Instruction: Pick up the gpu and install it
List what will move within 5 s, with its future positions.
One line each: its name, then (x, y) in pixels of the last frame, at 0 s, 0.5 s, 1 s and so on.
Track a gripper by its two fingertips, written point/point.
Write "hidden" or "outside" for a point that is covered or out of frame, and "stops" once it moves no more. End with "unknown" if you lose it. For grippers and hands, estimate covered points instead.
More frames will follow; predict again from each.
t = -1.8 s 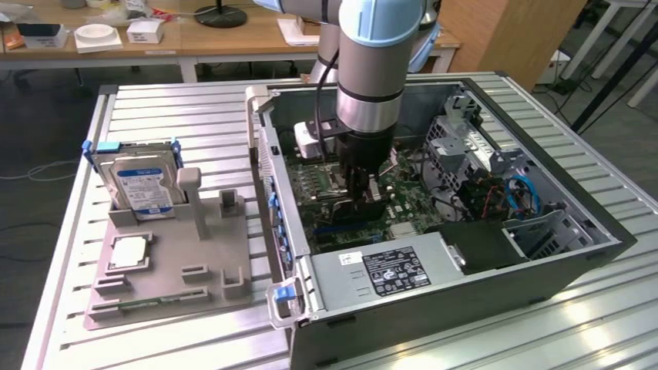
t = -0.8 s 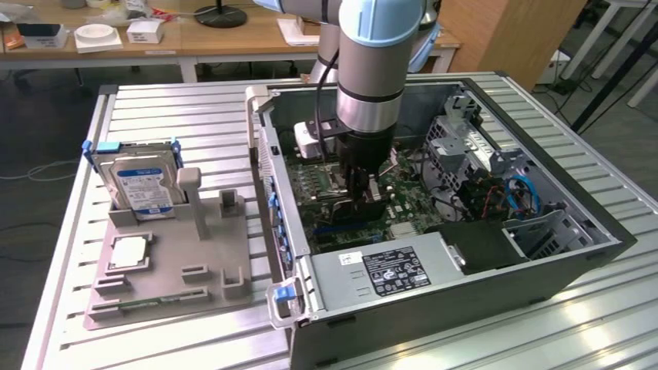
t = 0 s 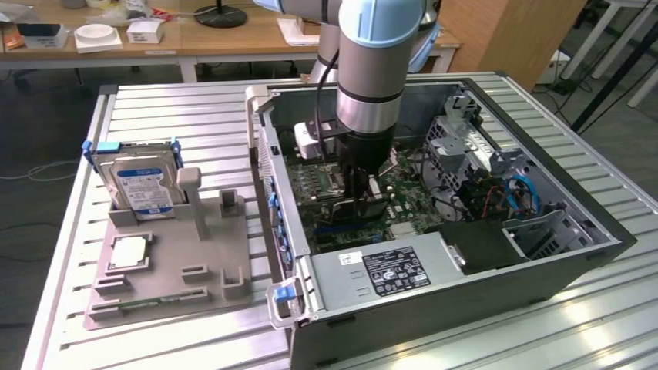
gripper: (351, 202)/(359, 219) (350, 196)/(360, 218) (351, 191)/(362, 213) (353, 183)/(363, 206) (353, 183)/(362, 204) (354, 188)/(360, 201) (357, 193)/(358, 195) (357, 194)/(357, 194) (357, 194)/(357, 195) (356, 197)/(356, 198) (351, 202)/(351, 202)

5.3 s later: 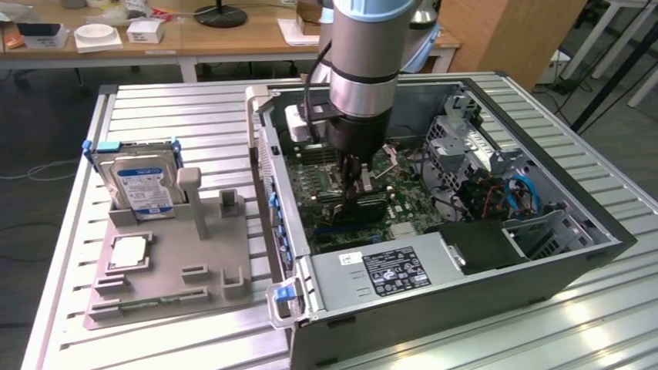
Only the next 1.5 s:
gripper: (348, 204)/(348, 204) (348, 202)/(348, 202) (346, 195)/(346, 195) (341, 192)/(341, 192)

